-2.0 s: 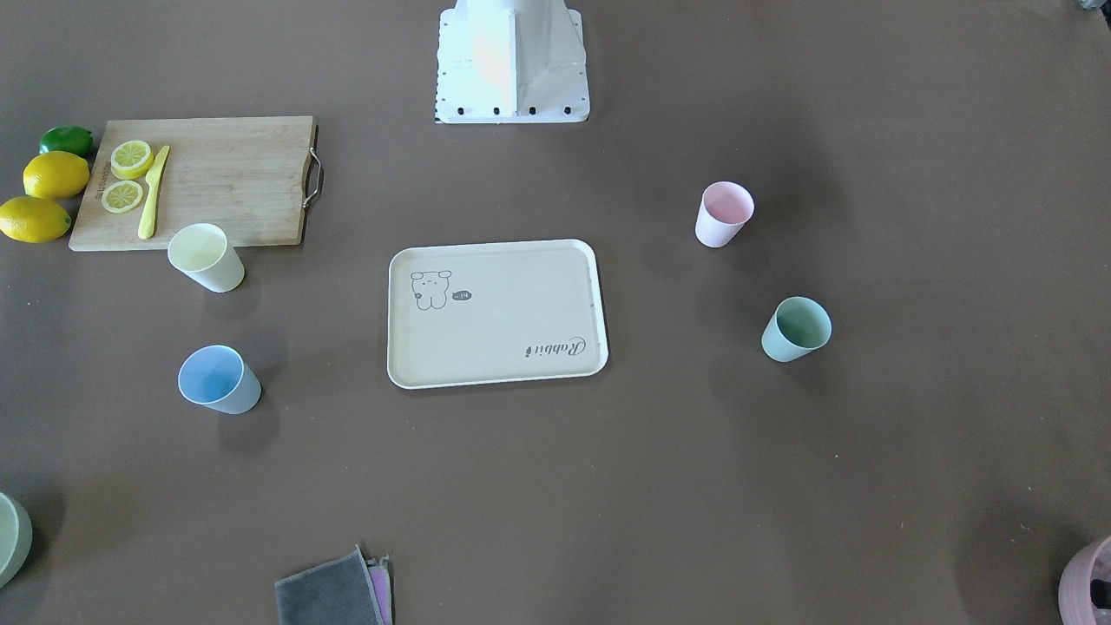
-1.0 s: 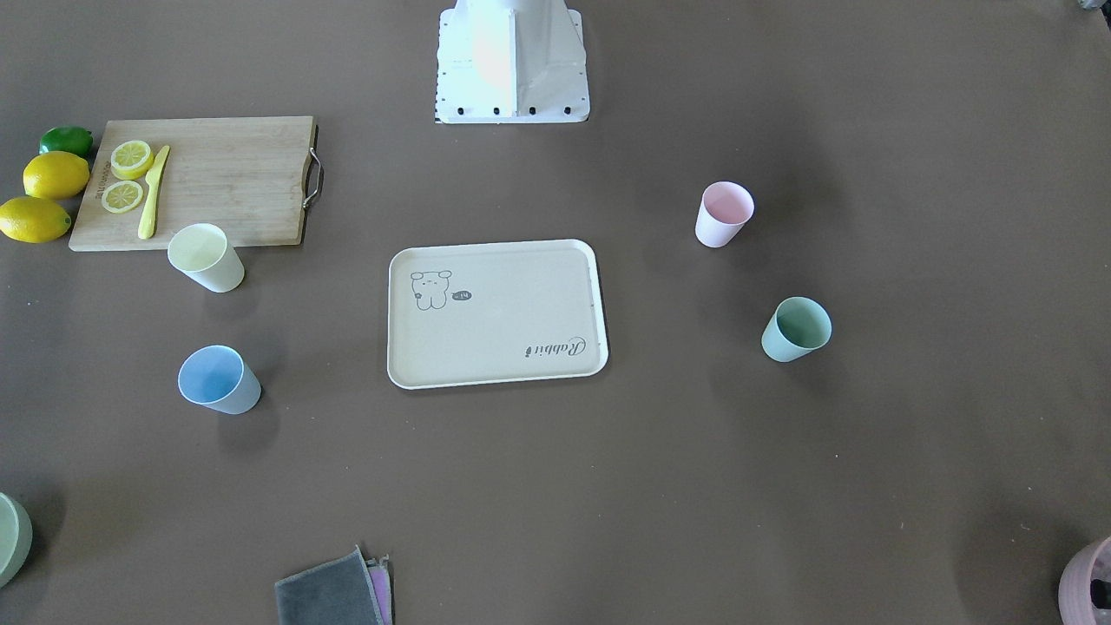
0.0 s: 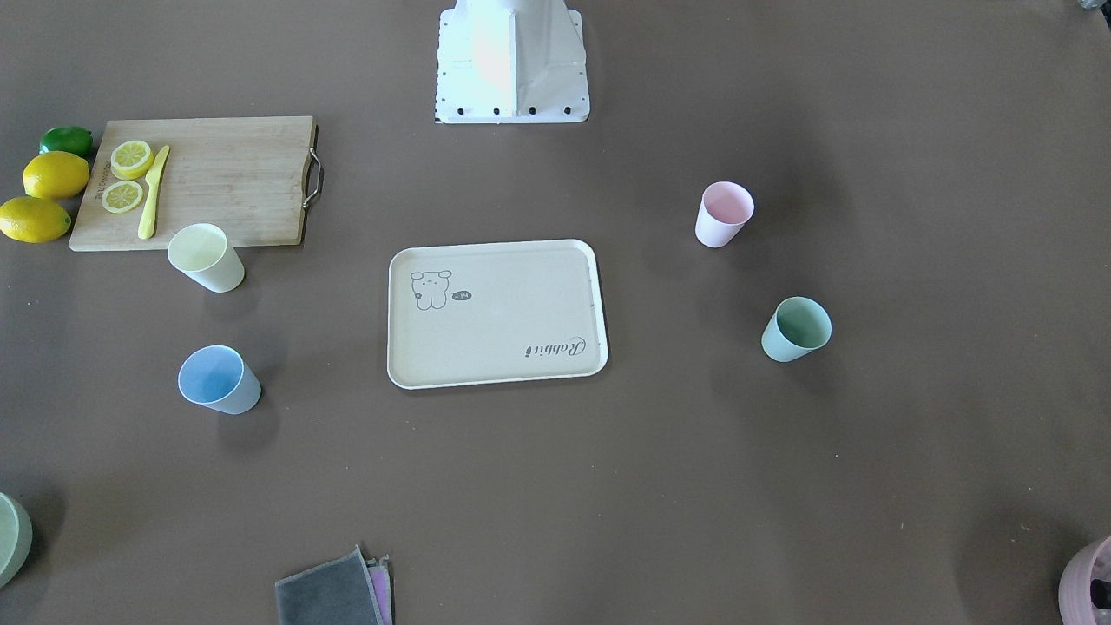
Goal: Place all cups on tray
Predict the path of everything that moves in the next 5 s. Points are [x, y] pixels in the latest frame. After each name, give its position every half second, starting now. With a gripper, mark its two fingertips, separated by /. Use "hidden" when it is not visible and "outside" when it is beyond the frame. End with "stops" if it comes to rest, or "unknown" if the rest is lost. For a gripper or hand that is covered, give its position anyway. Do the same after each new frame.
pale yellow cup: [205, 257] [205, 257] [205, 257] [205, 257] [205, 257] [205, 257] [205, 257] [210, 255] [222, 249] [252, 247] [305, 248]
robot's left gripper: outside outside outside outside outside outside outside outside outside outside/[1104, 247] [1032, 252]/[974, 242]
robot's right gripper: outside outside outside outside [76, 266]/[4, 282] [167, 254]/[99, 265] [198, 248]/[133, 255] [191, 251]/[146, 256] [192, 249]/[190, 250] [213, 249]/[211, 249] [268, 246]/[266, 246]

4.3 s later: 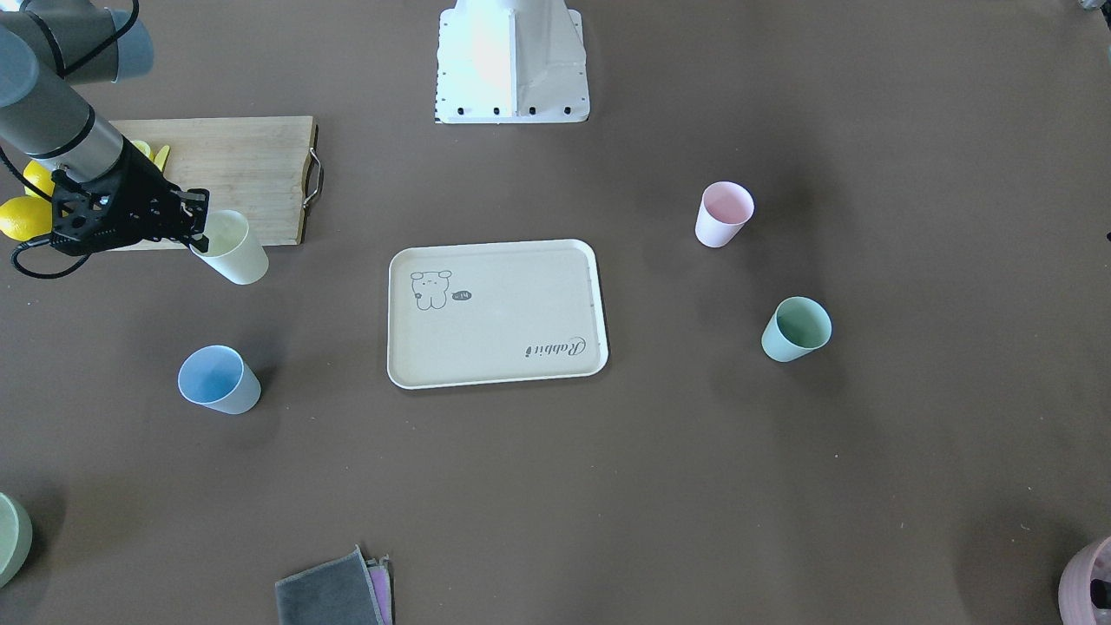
pale yellow cup: [229, 246] [282, 248] [335, 249] [382, 251] [398, 256] [414, 261] [420, 270] [423, 278] stops
pink cup: [724, 214] [724, 214] [724, 214] [724, 214] [724, 214] [724, 214] [724, 214] [724, 214] [724, 214] [721, 213] [698, 212]
robot's left gripper: outside [1094, 257]/[1034, 245] [965, 245]/[909, 236] [876, 236]/[822, 229] [816, 230]/[763, 223] [798, 225]/[745, 217] [794, 223]/[742, 215] [789, 222]/[736, 213] [775, 220]/[726, 211] [747, 220]/[738, 219] [729, 217]/[728, 217]
robot's right gripper: [202, 248]/[200, 248] [239, 247]/[237, 247] [310, 244]/[308, 244] [358, 249]/[355, 250] [379, 259]/[377, 259] [390, 261]/[388, 262] [400, 277]/[398, 277] [412, 275]/[395, 277] [427, 262]/[368, 270] [404, 262]/[337, 268] [355, 280]/[284, 284]

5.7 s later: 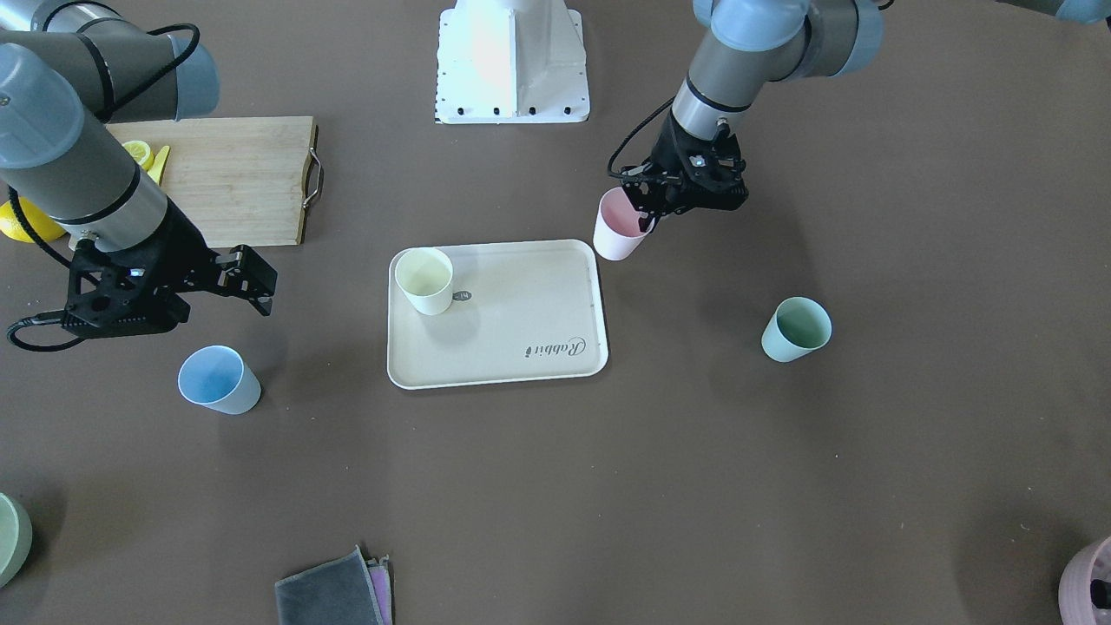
pink cup: [621, 222] [580, 248] [559, 257] stops
blue cup: [219, 379] [219, 379] [219, 379] [219, 379] [219, 379] [219, 379] [219, 379] [239, 372] [260, 365] [321, 359] [399, 352]
robot's left gripper: [629, 238]/[627, 238] [598, 258]/[596, 258] [583, 257]/[581, 257] [580, 257]/[577, 257] [597, 260]/[563, 259] [611, 258]/[553, 256] [616, 258]/[556, 255] [637, 262]/[573, 257] [729, 297]/[659, 289] [857, 347]/[782, 335] [901, 377]/[829, 361]
robot's right gripper: [246, 314]/[169, 320] [194, 328]/[115, 334] [176, 340]/[98, 343] [168, 344]/[92, 345] [178, 365]/[103, 368] [193, 380]/[121, 385] [210, 377]/[159, 383] [209, 381]/[206, 382] [234, 375]/[231, 376] [304, 368]/[301, 369] [377, 361]/[375, 362]

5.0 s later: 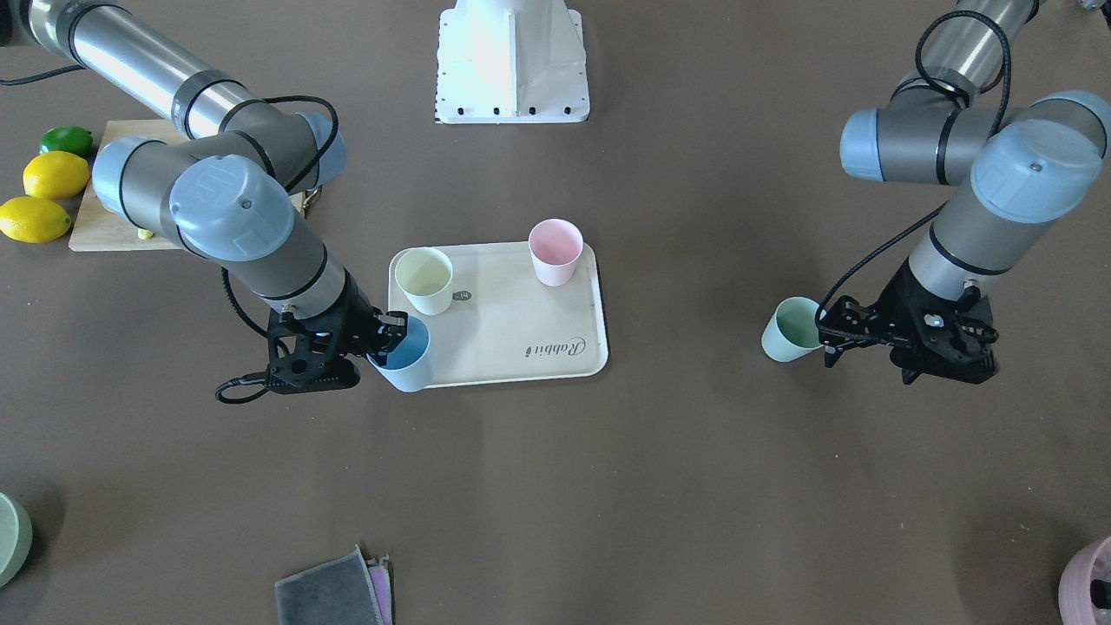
blue cup: [399, 352] [423, 345] [440, 340] stops
green cup: [797, 328] [797, 328] [797, 328] [797, 328] [797, 328] [797, 328] [797, 328] [753, 329] [699, 323] [619, 299] [573, 300]
robot's left gripper: [901, 377]/[829, 361] [899, 376]/[830, 358] [902, 361]/[834, 344] [897, 354]/[831, 339] [892, 349]/[828, 334] [865, 338]/[807, 324] [829, 335]/[815, 331] [796, 336]/[795, 336] [728, 328]/[726, 328] [646, 301]/[645, 301] [601, 300]/[599, 300]
robot's right gripper: [377, 361]/[375, 362] [411, 346]/[409, 346] [418, 346]/[415, 346] [441, 344]/[400, 348] [438, 347]/[370, 353] [406, 361]/[335, 365] [345, 376]/[274, 378] [200, 372]/[131, 378] [100, 353]/[31, 361] [59, 349]/outside [31, 345]/outside

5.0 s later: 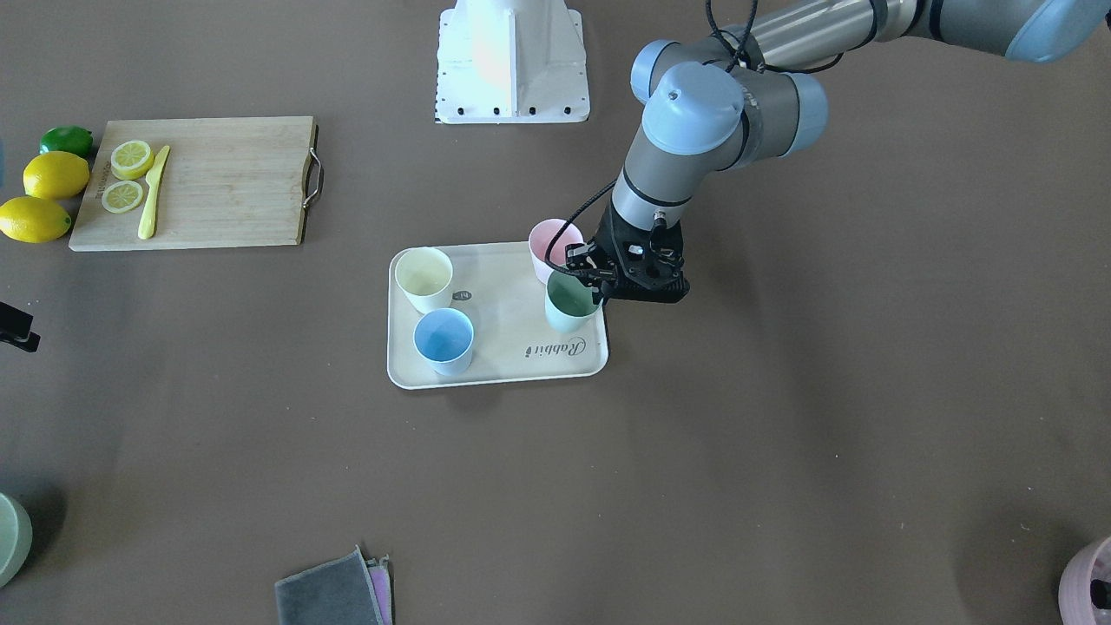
robot's left gripper: [601, 300]/[599, 300] [587, 309]/[585, 309] [596, 315]/[577, 314] [626, 323]/[578, 317] [770, 326]/[699, 313] [932, 325]/[857, 316] [1019, 322]/[945, 317] outside/[1057, 272] outside outside outside
robot's right gripper: [31, 345]/outside [10, 332]/outside [0, 330]/outside outside outside outside outside outside outside stops

